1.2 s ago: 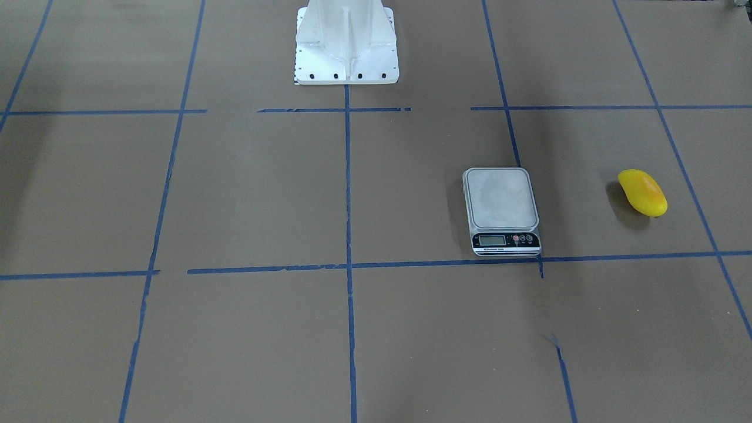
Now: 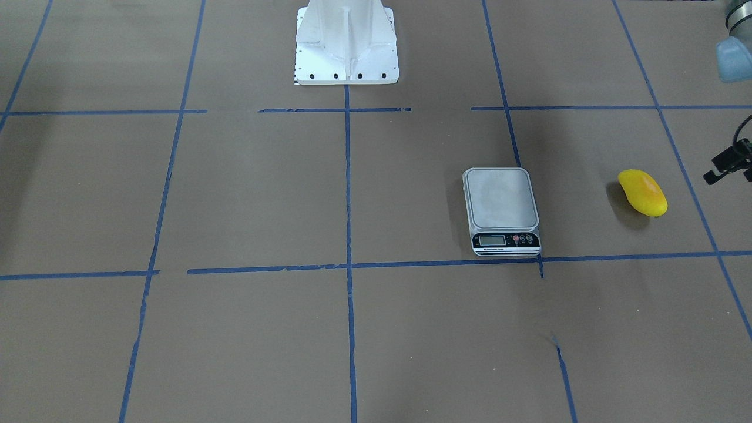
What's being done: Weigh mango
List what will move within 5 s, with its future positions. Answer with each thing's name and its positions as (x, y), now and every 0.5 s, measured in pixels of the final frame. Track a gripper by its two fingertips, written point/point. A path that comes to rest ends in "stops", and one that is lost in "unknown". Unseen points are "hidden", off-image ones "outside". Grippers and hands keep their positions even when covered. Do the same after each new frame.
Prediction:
yellow mango: (643, 193) (643, 193) (643, 193) (640, 190) (637, 188) (591, 196) (539, 205) (518, 210) stops
robot's left gripper: (746, 178)/(709, 180) (684, 185)/(649, 192) (679, 190)/(645, 197) (659, 189)/(627, 194) (644, 188)/(621, 190) (617, 185)/(591, 186) (538, 203)/(512, 206) (523, 205)/(497, 209) (552, 202)/(512, 209) (718, 201)/(671, 202) outside

